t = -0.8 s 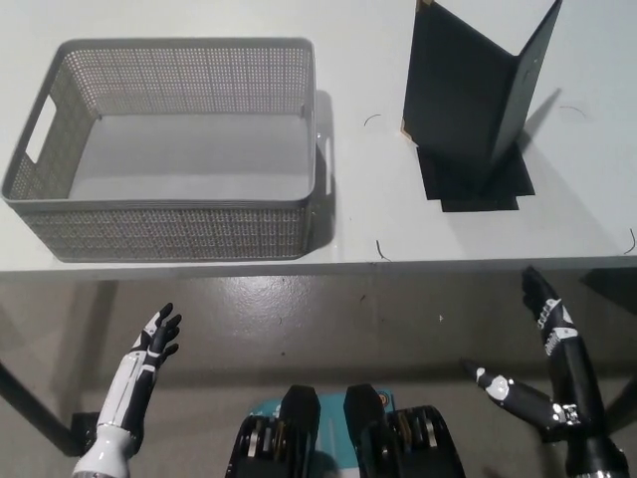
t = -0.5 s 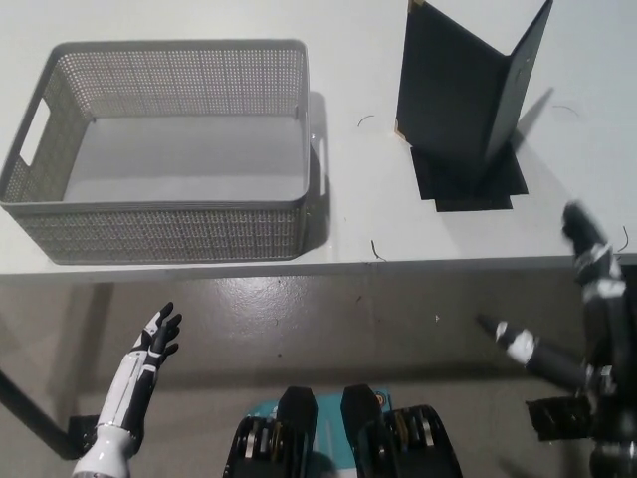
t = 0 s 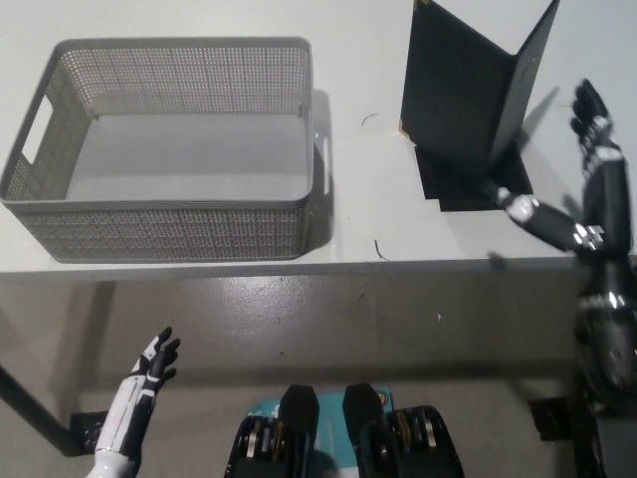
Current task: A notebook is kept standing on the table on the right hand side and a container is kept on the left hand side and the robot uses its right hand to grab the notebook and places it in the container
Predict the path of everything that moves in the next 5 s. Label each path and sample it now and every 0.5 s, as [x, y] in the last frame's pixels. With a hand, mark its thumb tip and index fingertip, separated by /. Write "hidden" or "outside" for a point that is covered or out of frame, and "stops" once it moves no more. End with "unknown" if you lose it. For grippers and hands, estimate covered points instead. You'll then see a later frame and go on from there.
black notebook: [474, 88] [466, 85] [454, 69] [447, 37] [434, 13] [356, 9] [213, 56] [167, 116] [152, 178] [154, 191] [154, 187]
left robot hand: [143, 360]/[169, 329] [145, 369]/[170, 338] [146, 374]/[171, 343] [146, 379]/[171, 348] [147, 388]/[172, 356] [152, 388]/[177, 356] [160, 388]/[186, 357] [168, 388]/[196, 357] [173, 388]/[202, 357] [173, 391]/[202, 361] [170, 382]/[197, 352]
right robot hand: [480, 184]/[585, 82] [454, 142]/[532, 82] [453, 75]/[507, 57] [482, 8]/[520, 12] [492, 0]/[527, 0] outside [263, 0]/[306, 0] [225, 0]/[276, 0] [249, 0]/[299, 0] [501, 145]/[542, 76] [476, 299]/[534, 218]

